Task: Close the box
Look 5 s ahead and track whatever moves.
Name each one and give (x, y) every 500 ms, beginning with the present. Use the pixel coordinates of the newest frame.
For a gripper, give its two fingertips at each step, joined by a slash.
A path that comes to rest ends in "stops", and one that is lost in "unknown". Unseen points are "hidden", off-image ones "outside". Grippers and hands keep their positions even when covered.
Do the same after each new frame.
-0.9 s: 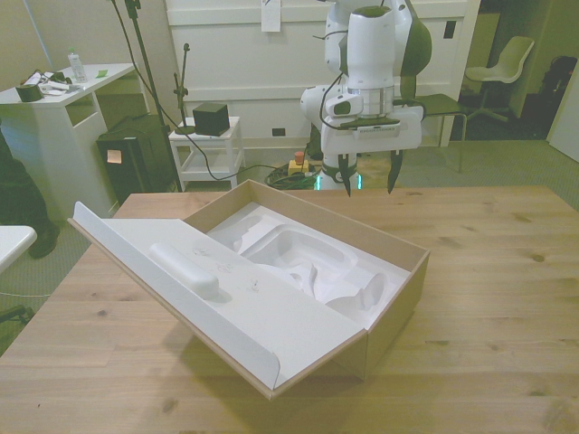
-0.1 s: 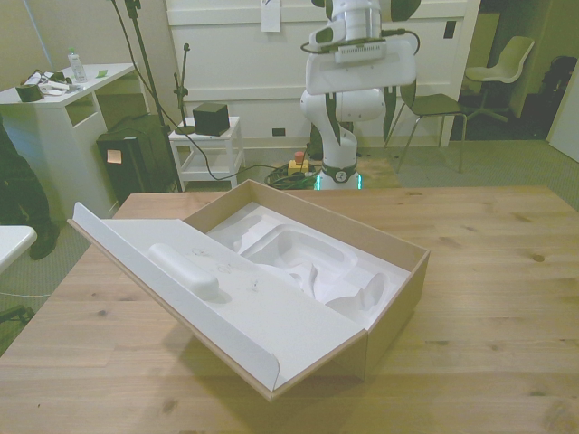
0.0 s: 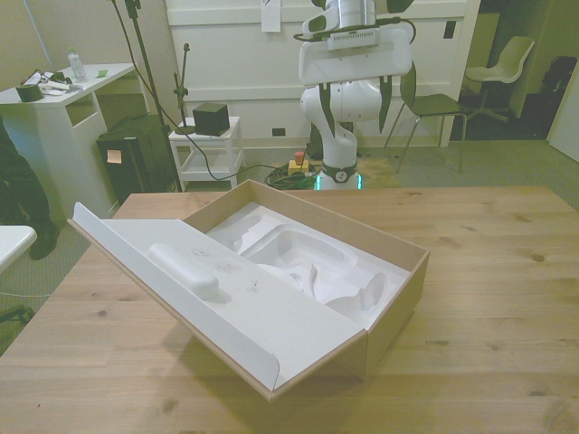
cardboard box with hinged lid: (262, 282) (262, 282) (262, 282) (262, 282) (262, 282) (262, 282) (262, 282) (262, 282) (262, 282) (265, 285) (275, 276)
robot gripper: (335, 138)/(380, 133) (286, 114)/(337, 107) (235, 105)/(293, 98) (183, 106)/(239, 98) (100, 120)/(149, 116) (51, 174)/(93, 177) (33, 223)/(68, 231) (43, 230)/(80, 239) (61, 243)/(98, 256) (98, 281)/(140, 295) (133, 276)/(185, 277)

